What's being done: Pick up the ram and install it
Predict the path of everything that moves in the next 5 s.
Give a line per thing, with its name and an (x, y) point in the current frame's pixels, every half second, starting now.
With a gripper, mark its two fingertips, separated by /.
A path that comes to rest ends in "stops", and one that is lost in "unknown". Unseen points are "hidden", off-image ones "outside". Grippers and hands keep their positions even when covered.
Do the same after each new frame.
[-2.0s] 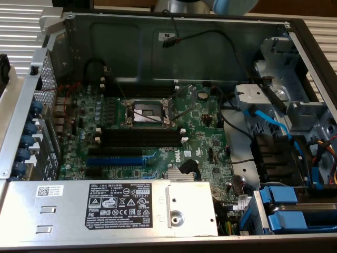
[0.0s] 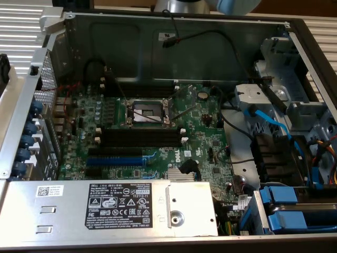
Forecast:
green RAM stick: hidden hidden hidden hidden (1, 22) (6, 19) (10, 17) (15, 14) (20, 11) (26, 11) (32, 10)
gripper: outside outside outside outside outside outside outside outside outside outside (3, 5)/(3, 4)

